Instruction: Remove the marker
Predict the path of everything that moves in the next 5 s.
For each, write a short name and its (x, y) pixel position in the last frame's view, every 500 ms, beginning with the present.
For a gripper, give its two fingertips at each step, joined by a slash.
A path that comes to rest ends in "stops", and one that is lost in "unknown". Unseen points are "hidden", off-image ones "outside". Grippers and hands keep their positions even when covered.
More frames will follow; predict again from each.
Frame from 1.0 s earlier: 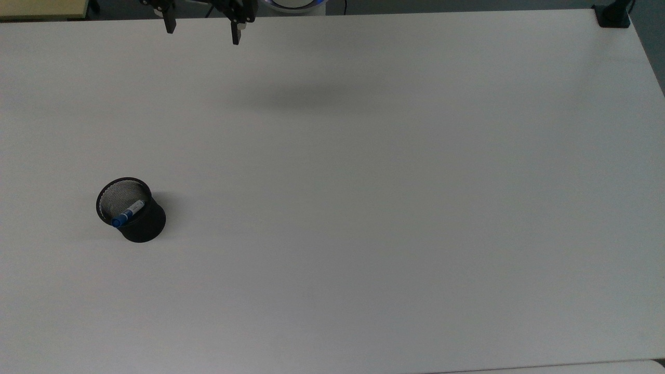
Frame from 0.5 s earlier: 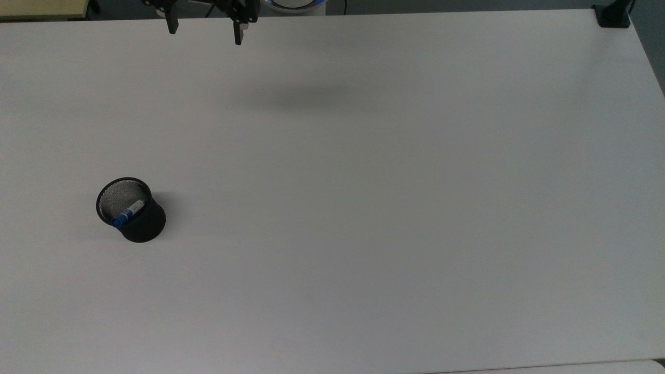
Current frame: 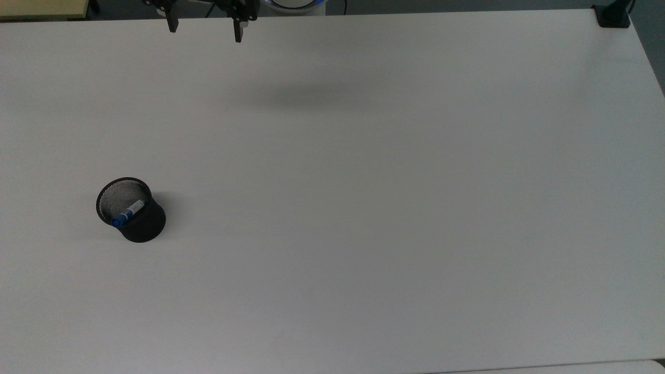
blue and white marker: (128, 214) (128, 214) (128, 214) (127, 214) (125, 213) (118, 207) (112, 139) (184, 138) (228, 155) (238, 173) (239, 178)
gripper: (177, 30)/(237, 39) (118, 78)/(179, 81) (95, 152)/(153, 158) (95, 202)/(148, 211) (114, 229)/(139, 234) (108, 230)/(119, 232) (93, 154)/(105, 157) (194, 130)/(205, 131) (222, 185)/(231, 186) (225, 196)/(246, 199) (205, 187)/(252, 194)

